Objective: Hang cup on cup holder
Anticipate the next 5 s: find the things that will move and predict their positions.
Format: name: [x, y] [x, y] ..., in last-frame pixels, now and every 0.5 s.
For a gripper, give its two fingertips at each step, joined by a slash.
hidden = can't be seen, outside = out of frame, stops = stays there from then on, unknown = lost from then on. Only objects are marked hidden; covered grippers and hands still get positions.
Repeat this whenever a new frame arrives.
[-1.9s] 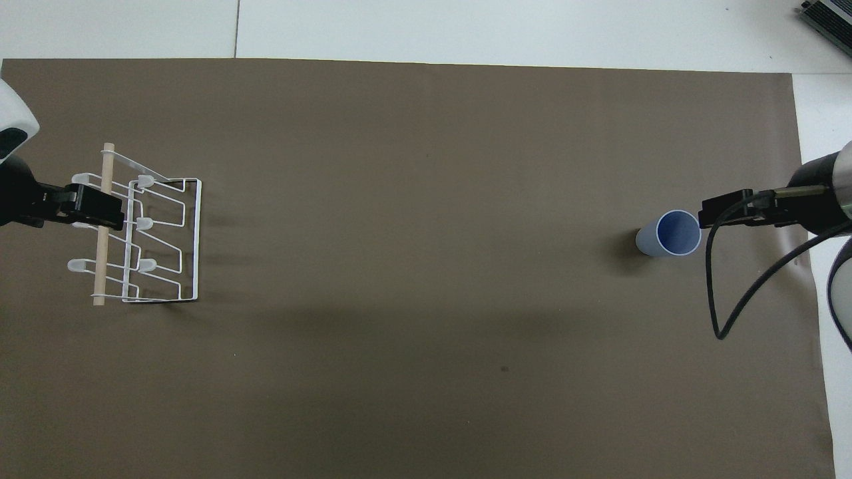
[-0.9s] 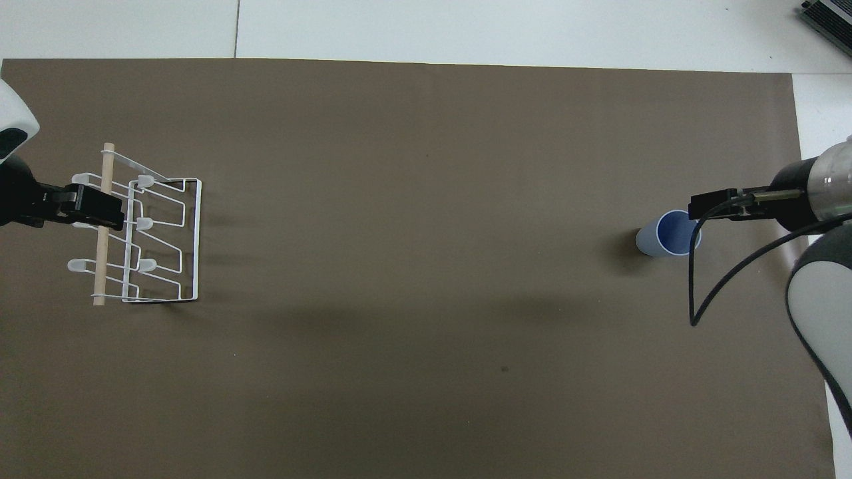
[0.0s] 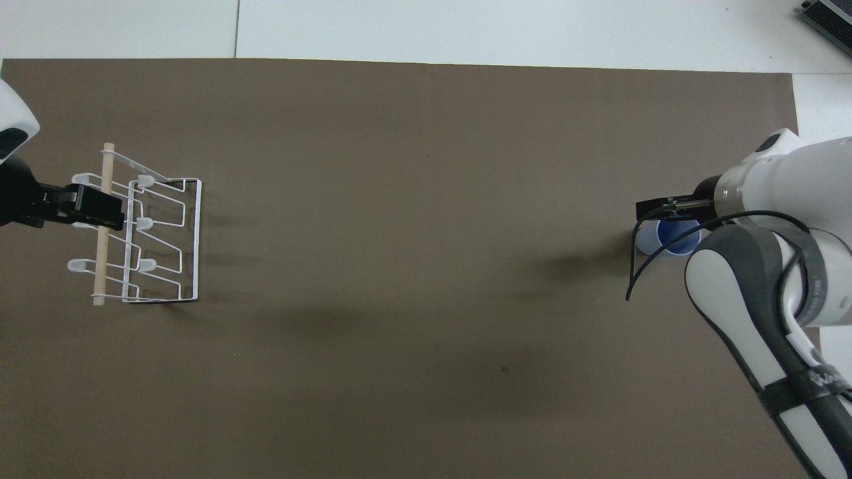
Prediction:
blue plastic cup: [668, 234] [668, 234] [668, 234] [668, 234] [668, 234] [667, 231] [665, 228] [664, 228] [663, 224] [665, 212] [650, 194]
robot's right gripper: [692, 211]/[639, 213] [676, 213]/[627, 217] [666, 224]/[619, 228] [664, 230]/[617, 234] [654, 231]/[622, 234] [648, 232]/[626, 233] [641, 231]/[638, 231] [642, 231]/[638, 231] [643, 230]/[639, 230] [642, 219]/[639, 219] [632, 199]/[629, 200]

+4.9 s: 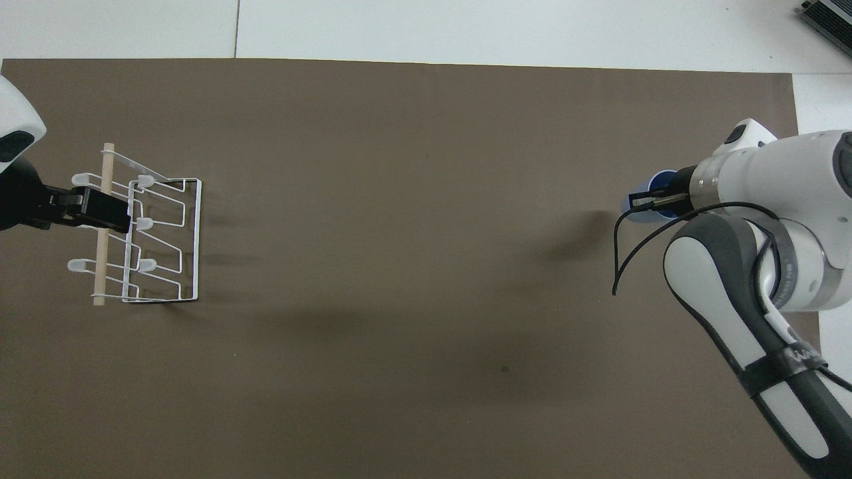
blue plastic cup: [655, 196] [624, 186] [567, 185] [492, 196] [431, 196] [374, 198] [336, 206] [325, 208] stops
robot's left gripper: [121, 223]/[47, 220] [118, 223]/[44, 219] [134, 223]/[67, 222] [174, 194]/[127, 230] [217, 160]/[202, 233] [256, 143]/[264, 221] [284, 151]/[290, 229] [287, 154]/[294, 234] [288, 159]/[294, 242] [293, 162]/[298, 245] [306, 171]/[310, 246]
robot's right gripper: [637, 202]/[634, 202] [618, 189]/[615, 190] [554, 183]/[551, 183] [488, 193]/[486, 192] [433, 183]/[431, 181] [368, 187]/[366, 185] [342, 190]/[340, 187] [330, 195]/[328, 192] [329, 195]/[327, 193] [329, 195]/[327, 193] [322, 197]/[320, 195]

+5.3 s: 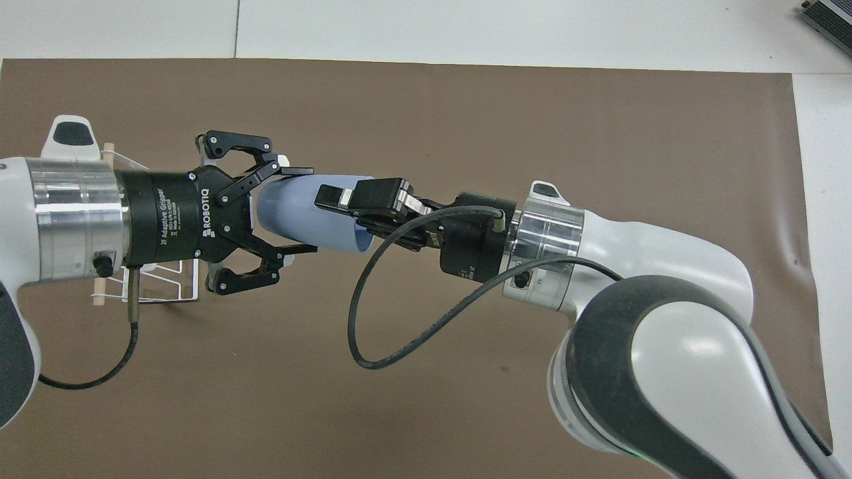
blue plastic cup: [317, 212] [317, 212] [314, 213] [303, 209] [267, 210] [216, 214] [138, 194] [124, 169] [128, 168] [136, 175] [155, 186]
robot's left gripper: [307, 174]/[311, 241] [306, 174]/[310, 242] [305, 176]/[308, 243] [287, 169]/[292, 237] [269, 177]/[270, 241] [206, 177]/[195, 233] [126, 154]/[99, 203] [119, 136]/[84, 175] [125, 134]/[88, 169] [133, 143]/[96, 176] [143, 153]/[107, 185]
robot's right gripper: [320, 198]/[318, 196] [320, 199]/[317, 196] [318, 200]/[316, 197] [342, 196]/[325, 173] [356, 202]/[328, 165] [377, 195]/[336, 174] [410, 192]/[355, 202] [491, 175]/[440, 210] [590, 150]/[550, 201] [681, 143]/[638, 197] [724, 154]/[671, 201]

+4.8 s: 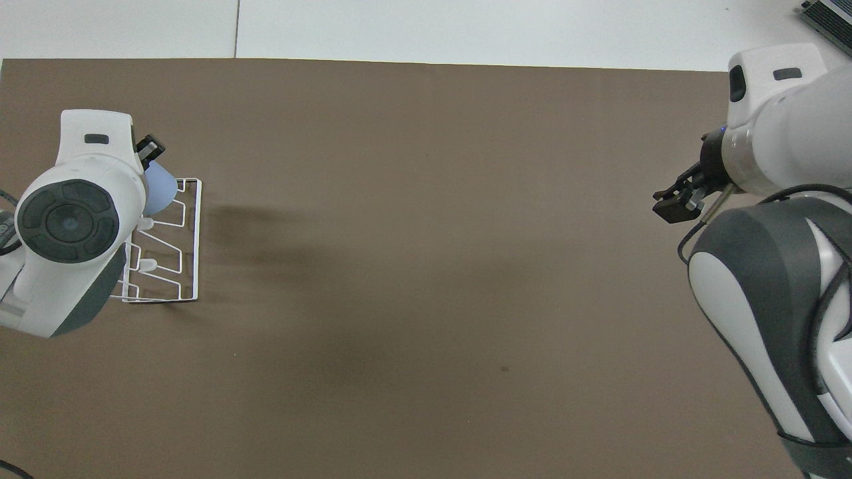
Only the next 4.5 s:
blue plastic cup: [145, 185] [166, 186] stops
robot's left gripper: [142, 152]/[106, 183] [147, 149]/[102, 188] [147, 136]/[99, 174] [167, 122]/[118, 158] [168, 165]/[104, 181] [138, 210]/[64, 211] [138, 218]/[64, 217] [129, 217]/[54, 213] [120, 218]/[42, 215] [127, 226]/[52, 222]
robot's right gripper: [707, 143]/[661, 196] [735, 170]/[670, 201] [774, 183]/[705, 192] [758, 202]/[691, 203] [764, 203]/[696, 203] [767, 204]/[699, 203] [766, 205]/[699, 204] [765, 208]/[697, 206] [776, 209]/[708, 205] [776, 209]/[708, 205]

